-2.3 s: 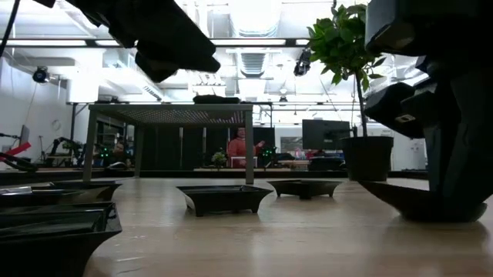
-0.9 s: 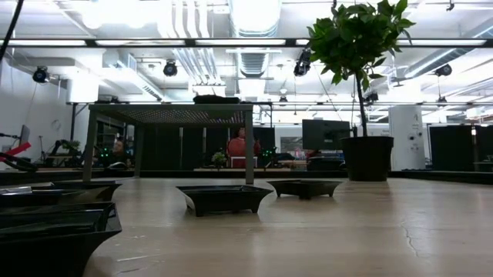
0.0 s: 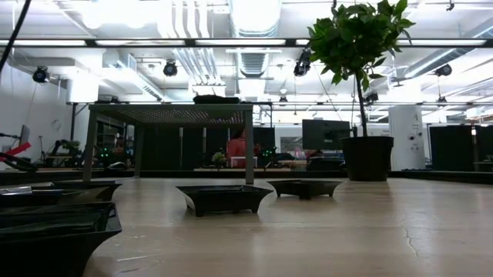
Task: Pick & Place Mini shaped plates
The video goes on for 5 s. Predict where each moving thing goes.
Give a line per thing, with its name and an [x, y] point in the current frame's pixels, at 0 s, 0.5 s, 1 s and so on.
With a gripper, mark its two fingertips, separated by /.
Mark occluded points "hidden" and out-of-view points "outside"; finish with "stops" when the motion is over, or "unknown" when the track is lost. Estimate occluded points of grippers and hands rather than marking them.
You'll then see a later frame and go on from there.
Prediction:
black teardrop-shaped mini plate: hidden hidden hidden hidden [225, 30] [221, 50] [216, 75] [215, 88] [215, 93] [216, 98] [216, 99]
robot's left gripper: outside outside outside outside [233, 9]/[233, 9] [211, 40]/[211, 40] [215, 71]/[215, 71] [216, 77]/[217, 76] [213, 77]/[219, 75] [221, 70]/[225, 66] [229, 30]/[232, 21]
robot's right gripper: outside outside outside outside outside outside outside outside outside [338, 24]/[330, 36] [342, 103]/[336, 103]

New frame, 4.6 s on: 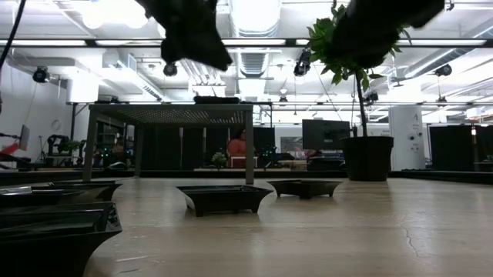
black square mini plate: [304, 189] [304, 189] [304, 189] [304, 189] [304, 187] [295, 146] [265, 14] [261, 3] [256, 4] [249, 3] [242, 3]
robot's left gripper: [224, 62]/[228, 57] [227, 28]/[229, 19] [222, 33]/[224, 24] [224, 31]/[226, 21] [224, 30]/[226, 20] [227, 11]/[224, 0] outside outside outside outside outside
robot's right gripper: [335, 42]/[328, 51] [335, 120]/[329, 119] [328, 176]/[318, 166] [329, 192]/[321, 183] [326, 192]/[322, 188] [319, 158]/[319, 158] outside outside outside outside outside

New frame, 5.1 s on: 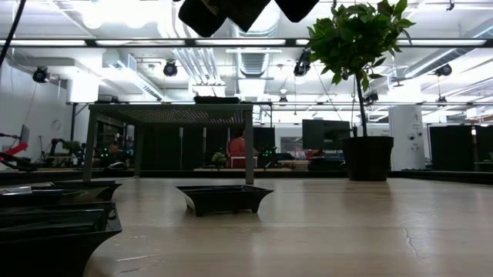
black square mini plate: [241, 3] [185, 88] [173, 92] [163, 97] [163, 102] [163, 105] [163, 105] [163, 105] hidden hidden hidden
robot's left gripper: outside [180, 72]/[180, 72] [166, 64]/[166, 64] [163, 90]/[163, 90] [164, 91]/[165, 95] [184, 78]/[185, 77] outside [176, 31]/[168, 20] [183, 116]/[164, 119] [200, 164]/[178, 176] [199, 174]/[186, 184]
robot's right gripper: outside outside/[275, 13] [290, 7]/[278, 34] [290, 26]/[279, 47] [292, 35]/[282, 54] [294, 65]/[290, 80] [260, 107]/[254, 114] [263, 167]/[260, 167] [280, 98]/[275, 103] [285, 105]/[281, 108] [285, 104]/[281, 108]

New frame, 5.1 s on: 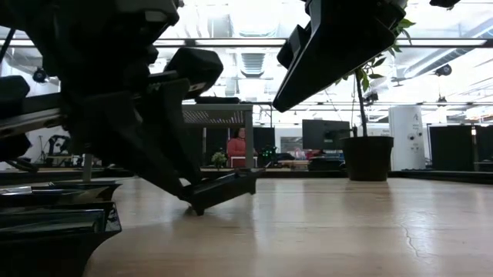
black square mini plate: [220, 190] [223, 199] [223, 199] [207, 160] [191, 121] [180, 97] [174, 95] [168, 94] [164, 96] [163, 102] [163, 102]
robot's left gripper: [199, 175]/[187, 184] [201, 165]/[188, 173] [191, 176]/[179, 184] [199, 188]/[190, 196] [202, 167]/[202, 167] [172, 52]/[172, 52] [161, 67]/[161, 67] [167, 82]/[167, 82] [165, 86]/[165, 87] [166, 84]/[167, 88] [150, 104]/[147, 100]

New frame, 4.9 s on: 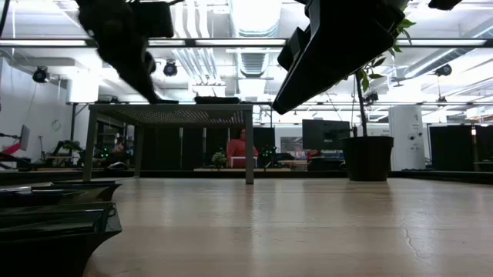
black square mini plate: [83, 192] [83, 192] [83, 192] [84, 188] [89, 170] [94, 153] [110, 122] [156, 59] [164, 77] [163, 89] [163, 97]
robot's left gripper: [159, 96]/[157, 93] [138, 92]/[132, 79] [109, 139]/[98, 132] [110, 165]/[103, 168] [98, 187]/[91, 192] [91, 184]/[91, 184] [117, 104]/[117, 104] [161, 43]/[161, 43] [168, 70]/[168, 70] [170, 85]/[170, 85] [166, 87]/[167, 88]
robot's right gripper: [284, 106]/[280, 110] [284, 108]/[281, 112] [281, 105]/[277, 109] [285, 112]/[281, 115] [282, 109]/[278, 113] [281, 108]/[277, 112] [281, 109]/[277, 112] [272, 100]/[268, 104] [275, 106]/[272, 109] stops

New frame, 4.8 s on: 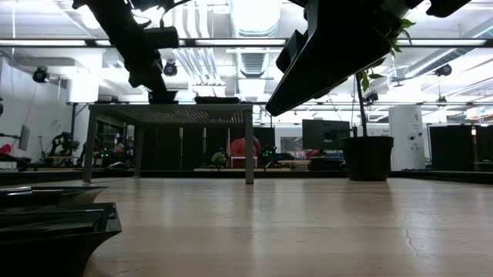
black square mini plate: [48, 200] [48, 200] [48, 200] [48, 200] [48, 200] [49, 200] [55, 196] [78, 155] [158, 53] [160, 70] [162, 86]
robot's left gripper: [167, 87]/[167, 87] [167, 85]/[168, 88] [169, 79]/[168, 78] [117, 62]/[104, 53] [48, 144]/[18, 138] [34, 191]/outside [38, 198]/[20, 201] [63, 133]/[63, 133] [160, 41]/[160, 41] [167, 66]/[167, 66] [167, 82]/[167, 82]
robot's right gripper: [276, 107]/[273, 111] [277, 108]/[273, 111] [278, 109]/[274, 112] [278, 109]/[274, 113] [278, 117]/[275, 119] [278, 118]/[274, 120] [277, 117]/[274, 120] [277, 117]/[274, 119] [273, 113]/[270, 116] [279, 122]/[276, 124] [283, 127]/[280, 129]

